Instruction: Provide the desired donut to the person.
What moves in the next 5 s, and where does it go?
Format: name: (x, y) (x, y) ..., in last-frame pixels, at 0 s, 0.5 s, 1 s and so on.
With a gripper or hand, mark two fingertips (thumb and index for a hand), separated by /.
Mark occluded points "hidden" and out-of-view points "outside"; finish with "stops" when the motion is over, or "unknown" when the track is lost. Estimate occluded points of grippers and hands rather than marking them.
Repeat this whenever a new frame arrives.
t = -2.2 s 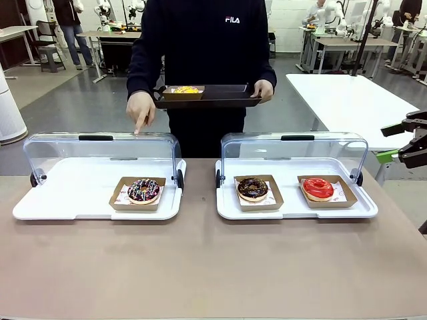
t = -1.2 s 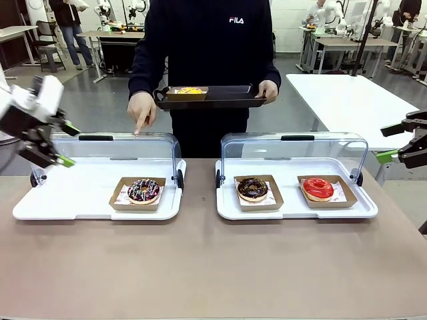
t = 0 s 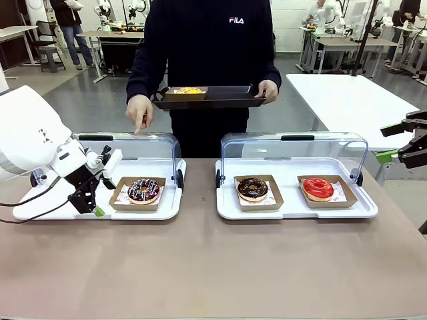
sprinkled chocolate donut in cardboard box: (138, 193) (138, 193) (139, 193) (142, 192) (134, 189) (119, 184) (103, 180) (73, 161) (40, 139) (34, 132) (35, 131)
yellow donut in cardboard box: (185, 93) (185, 93) (185, 94) (187, 95) (188, 96) (187, 96) (187, 97) (187, 97) (186, 97) (184, 96) (174, 107)
black serving tray: (209, 97) (209, 97) (209, 97) (210, 98) (211, 99) (211, 100) (210, 101) (210, 101) (210, 101) (207, 100) (198, 112)
hand on the left: (147, 127)/(136, 134) (147, 127)/(136, 134) (147, 127)/(136, 134) (155, 110)/(149, 120) (160, 98)/(158, 109) (161, 96)/(157, 107) (161, 95)/(157, 105) (161, 95)/(157, 105) (161, 95)/(156, 105) (159, 94)/(153, 104) (141, 103)/(136, 113)
hand on the right: (256, 97)/(263, 103) (256, 97)/(263, 103) (256, 97)/(263, 103) (257, 97)/(265, 103) (258, 98)/(266, 104) (257, 100)/(266, 105) (256, 102)/(266, 106) (256, 103)/(265, 107) (255, 103)/(265, 107) (255, 94)/(262, 106) (258, 111)/(263, 119)
robot's left gripper: (102, 214)/(114, 190) (112, 208)/(122, 184) (120, 202)/(122, 197) (121, 202)/(121, 201) (122, 204)/(122, 204) (116, 205)/(116, 205) (83, 202)/(83, 202) (27, 167)/(28, 166) outside outside/(0, 155) (0, 156)/(1, 155)

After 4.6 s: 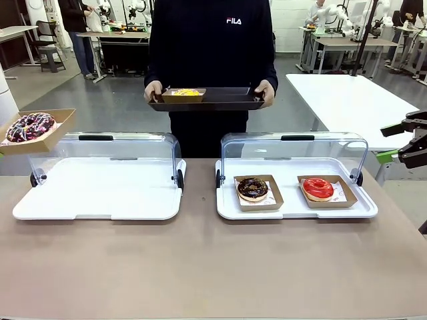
sprinkled chocolate donut in cardboard box: (35, 131) (35, 131) (35, 131) (35, 131) (35, 131) (55, 114) (129, 85) (195, 94) (222, 103) (221, 111) (220, 119)
yellow donut in cardboard box: (183, 95) (171, 109) (169, 119) stops
black serving tray: (206, 99) (195, 115) (193, 124) stops
hand on the left: (159, 93)/(153, 103) (137, 105)/(131, 116) (133, 116)/(133, 127) (132, 116)/(133, 127) (129, 116)/(133, 126) stops
hand on the right: (256, 91)/(262, 106) (259, 115)/(263, 122) (260, 119)/(263, 127) stops
robot's left gripper: outside/(0, 155) (0, 156)/(1, 155) (1, 156)/(1, 155) (1, 156)/(1, 155) (1, 156)/(1, 155) (8, 146)/(8, 146) (112, 95)/(112, 94) (177, 108)/(177, 107) (203, 114)/(203, 114) (205, 122)/(205, 122) (199, 130)/(204, 121)

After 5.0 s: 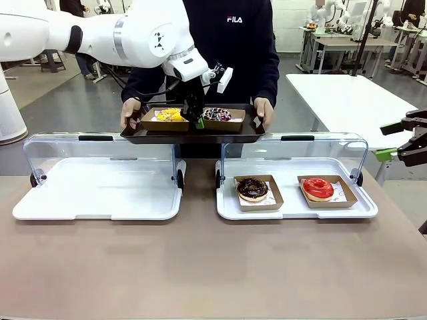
sprinkled chocolate donut in cardboard box: (220, 119) (220, 119) (219, 119) (219, 119) (219, 119) (218, 103) (222, 98) (266, 93) (292, 89) hidden hidden
yellow donut in cardboard box: (169, 119) (169, 119) (169, 119) (169, 119) (169, 119) (170, 103) (179, 99) (234, 98) (267, 98) hidden hidden
black serving tray: (193, 124) (193, 124) (193, 124) (193, 124) (193, 124) (195, 108) (202, 103) (251, 100) (290, 102) (315, 109) (341, 116)
hand on the left: (127, 116)/(133, 126) (127, 116)/(133, 126) (127, 116)/(133, 126) (127, 116)/(133, 126) (127, 116)/(133, 126) (138, 101)/(136, 110) (142, 97)/(143, 107) (209, 104)/(213, 114) (249, 109)/(256, 117) outside outside
hand on the right: (260, 117)/(264, 127) (260, 117)/(264, 127) (260, 117)/(264, 127) (260, 117)/(264, 127) (260, 116)/(264, 127) (254, 99)/(260, 109) (254, 97)/(260, 105) (283, 88)/(292, 93) (301, 82)/(312, 86) outside outside
robot's left gripper: (199, 130)/(204, 121) (200, 125)/(205, 115) (193, 123)/(203, 108) (190, 118)/(203, 103) (190, 121)/(202, 106) (190, 121)/(202, 106) (159, 102)/(168, 88) (82, 129)/(85, 107) (49, 153)/(45, 129) (35, 153)/(33, 128) (34, 152)/(33, 126)

